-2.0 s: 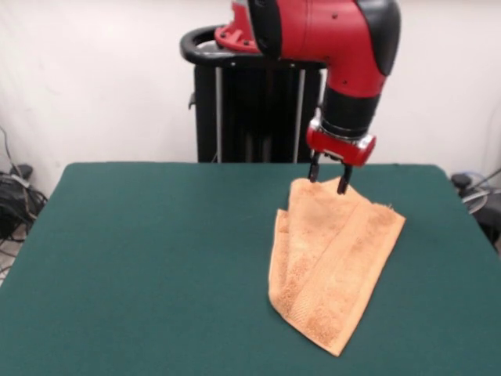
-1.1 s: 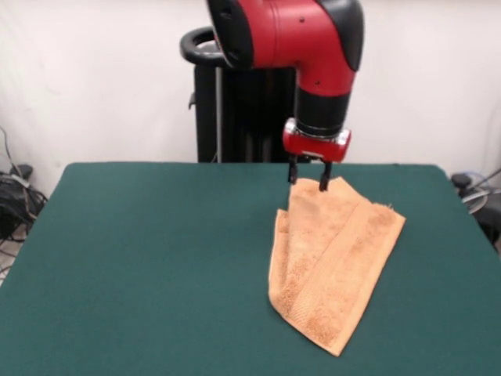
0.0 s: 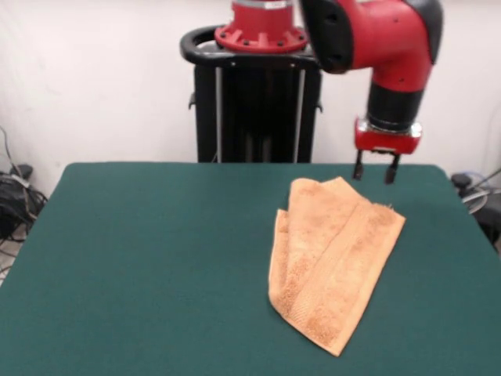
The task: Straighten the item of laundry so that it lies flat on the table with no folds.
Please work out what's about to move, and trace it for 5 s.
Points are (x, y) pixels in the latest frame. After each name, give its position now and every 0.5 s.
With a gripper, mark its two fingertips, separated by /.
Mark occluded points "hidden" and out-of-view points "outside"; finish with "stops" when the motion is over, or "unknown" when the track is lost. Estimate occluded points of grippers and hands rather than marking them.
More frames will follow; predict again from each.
gripper: (385, 180)/(363, 178) (409, 185)/(403, 185) (412, 198)/(412, 198) (418, 210)/(418, 210) (408, 219)/(408, 219) (377, 230)/(377, 230) (378, 231)/(378, 231) (378, 231)/(378, 231) (380, 231)/(380, 231) (382, 232)/(382, 232) (385, 232)/(385, 232)

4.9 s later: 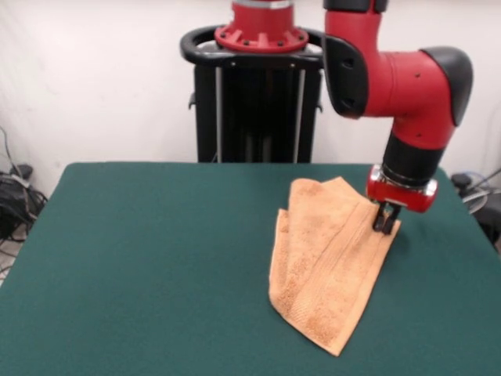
orange towel: (329, 261) (330, 261) (330, 261) (330, 261) (330, 261) (332, 261) (367, 262) (407, 268) (416, 270) stops
gripper: (384, 232)/(384, 232) (385, 232)/(385, 232) (385, 232)/(385, 232) (385, 233)/(385, 233) (387, 233)/(387, 233) (389, 233)/(389, 233) (438, 241)/(438, 241) outside outside (477, 210)/(477, 210) (474, 159)/(474, 159)

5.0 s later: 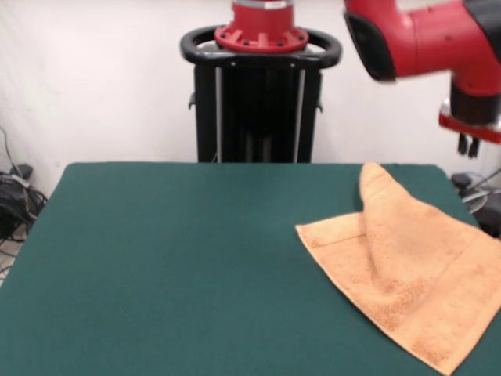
gripper: (474, 156)/(474, 156) (474, 109)/(474, 109) (424, 104)/(424, 104) (401, 146)/(401, 146) (385, 183)/(385, 183) (349, 180)/(349, 180) (344, 193)/(344, 193) (348, 220)/(348, 220) (352, 232)/(352, 232) (350, 235)/(350, 235) (349, 237)/(349, 237)

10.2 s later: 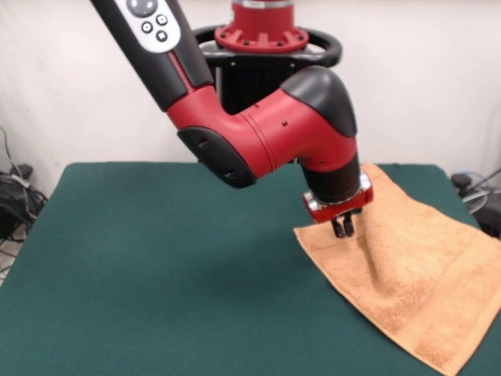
orange towel: (416, 271) (415, 271) (413, 273) (403, 276) (393, 281) stops
gripper: (351, 233)/(351, 233) (351, 233)/(351, 233) (343, 237)/(343, 237) (314, 256)/(314, 256) (295, 272)/(295, 272) (292, 276)/(292, 276) (291, 277)/(291, 277) (278, 280)/(278, 280) (255, 285)/(255, 285) (242, 284)/(242, 284) (259, 245)/(259, 245)

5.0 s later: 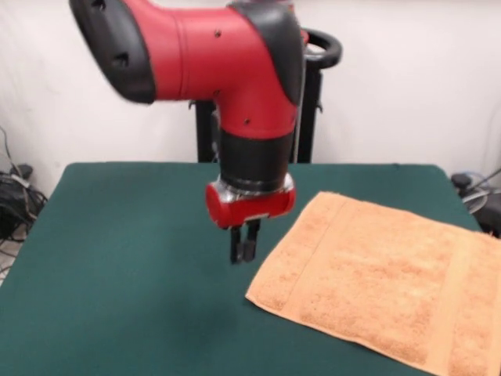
gripper: (250, 256)/(250, 256) (298, 203)/(298, 203) (326, 173)/(326, 173) (336, 164)/(336, 164) (336, 162)/(336, 162) (335, 159)/(335, 159) (334, 159)/(334, 159) (335, 158)/(335, 158) (335, 158)/(335, 158) (338, 159)/(338, 159) (348, 159)/(348, 159)

